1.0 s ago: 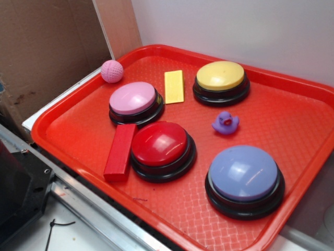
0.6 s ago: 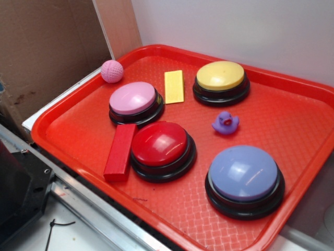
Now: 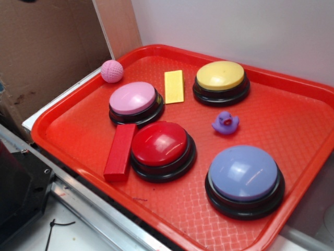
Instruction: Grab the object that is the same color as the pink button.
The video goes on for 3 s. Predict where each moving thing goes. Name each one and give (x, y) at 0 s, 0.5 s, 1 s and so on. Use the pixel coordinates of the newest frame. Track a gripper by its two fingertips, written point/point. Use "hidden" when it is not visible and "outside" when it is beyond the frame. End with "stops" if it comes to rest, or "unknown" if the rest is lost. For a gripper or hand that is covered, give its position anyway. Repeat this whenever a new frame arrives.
black robot gripper: outside (14, 6)/(38, 18) (35, 17)/(59, 31) (57, 28)/(81, 44) (86, 45)/(106, 65) (99, 64)/(116, 81) (100, 70)/(114, 86)

